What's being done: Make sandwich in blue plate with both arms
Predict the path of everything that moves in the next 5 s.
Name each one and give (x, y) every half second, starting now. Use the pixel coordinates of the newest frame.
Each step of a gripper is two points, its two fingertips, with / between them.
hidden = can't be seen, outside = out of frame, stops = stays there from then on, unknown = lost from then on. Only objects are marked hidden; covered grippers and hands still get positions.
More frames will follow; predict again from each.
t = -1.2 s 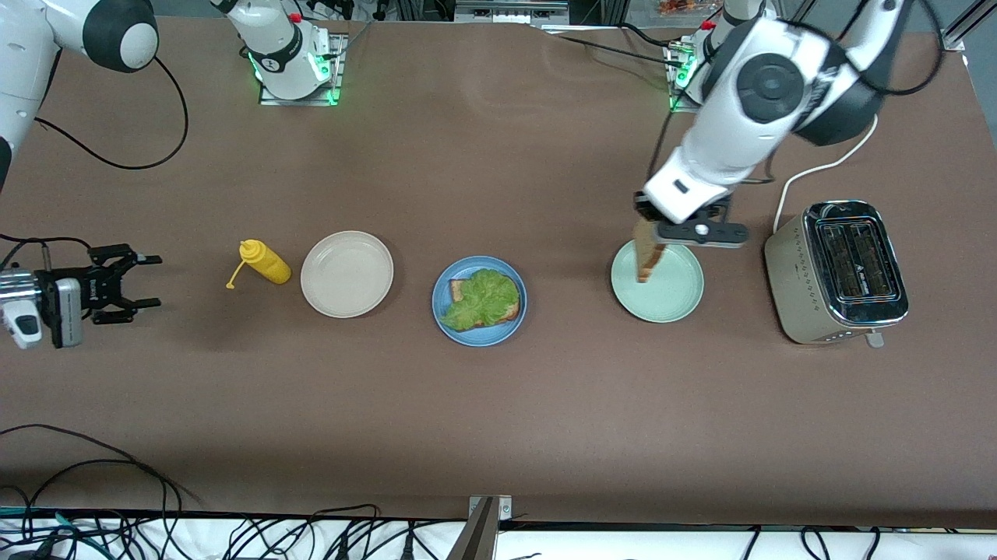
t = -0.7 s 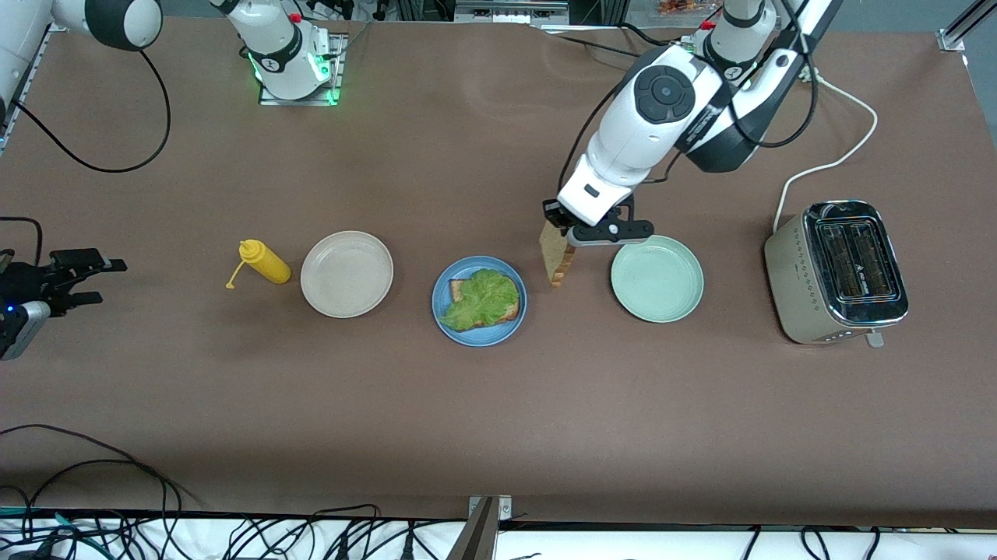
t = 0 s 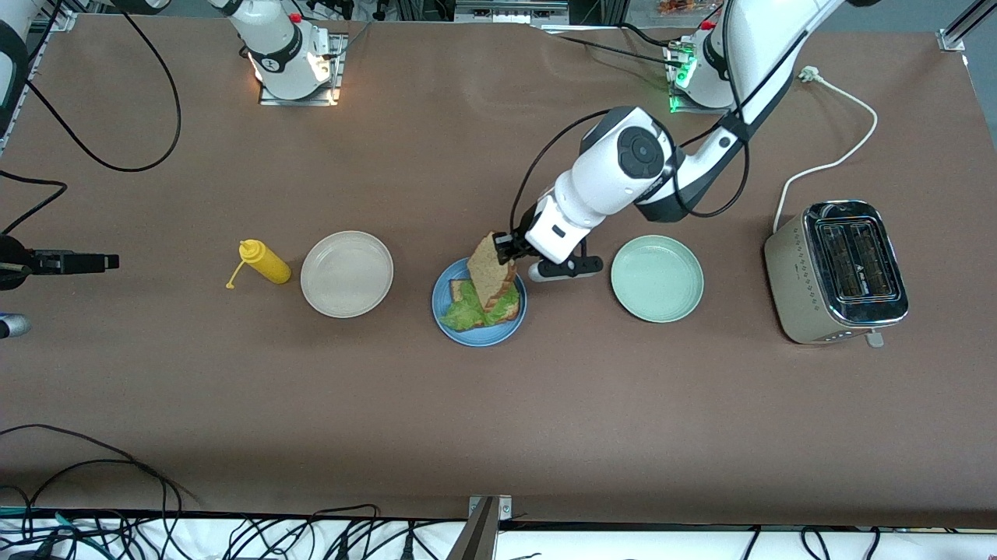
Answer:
slice of bread: (491, 271) (469, 272) (470, 285) (470, 299) (470, 296) (470, 294) (476, 296) stops
robot's left gripper: (500, 258)/(504, 258) (480, 261)/(484, 262) (480, 282)/(484, 282) (486, 291)/(489, 291) (485, 289)/(489, 289) (479, 285)/(491, 285) (476, 285)/(511, 286) (511, 267)/(552, 269) (577, 256)/(625, 258) (670, 245)/(726, 244) (771, 207)/(833, 212)
robot's right gripper: (68, 259)/(115, 260) (72, 252)/(126, 257) (101, 231)/(154, 242) (78, 228)/(132, 239) (61, 220)/(117, 229) (54, 214)/(111, 223) (57, 215)/(114, 224) (52, 218)/(111, 226) (52, 216)/(111, 224) (45, 189)/(106, 197) (46, 189)/(107, 197)

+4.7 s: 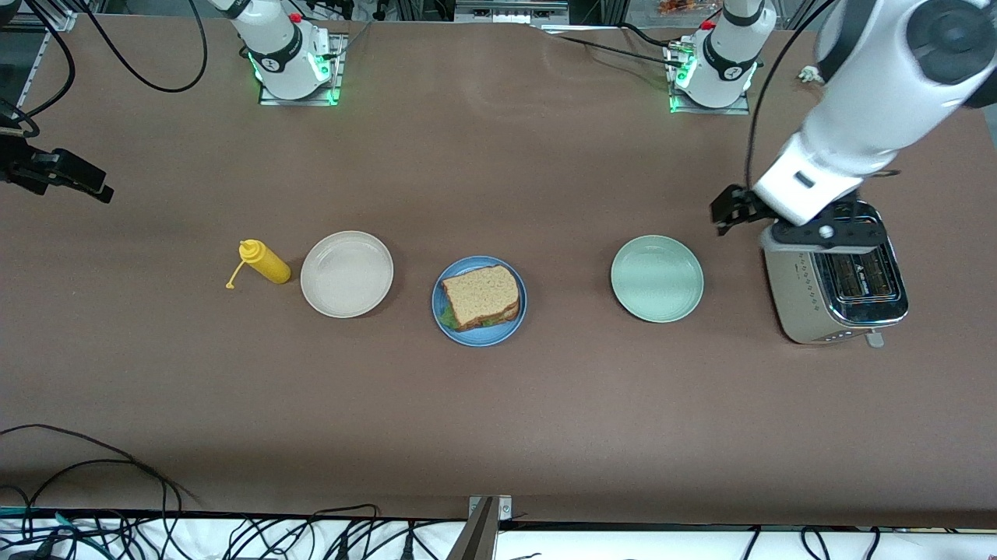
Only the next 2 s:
robot's left gripper: (722, 228)/(783, 230) (805, 189)/(869, 197) (859, 173)/(925, 184) stops

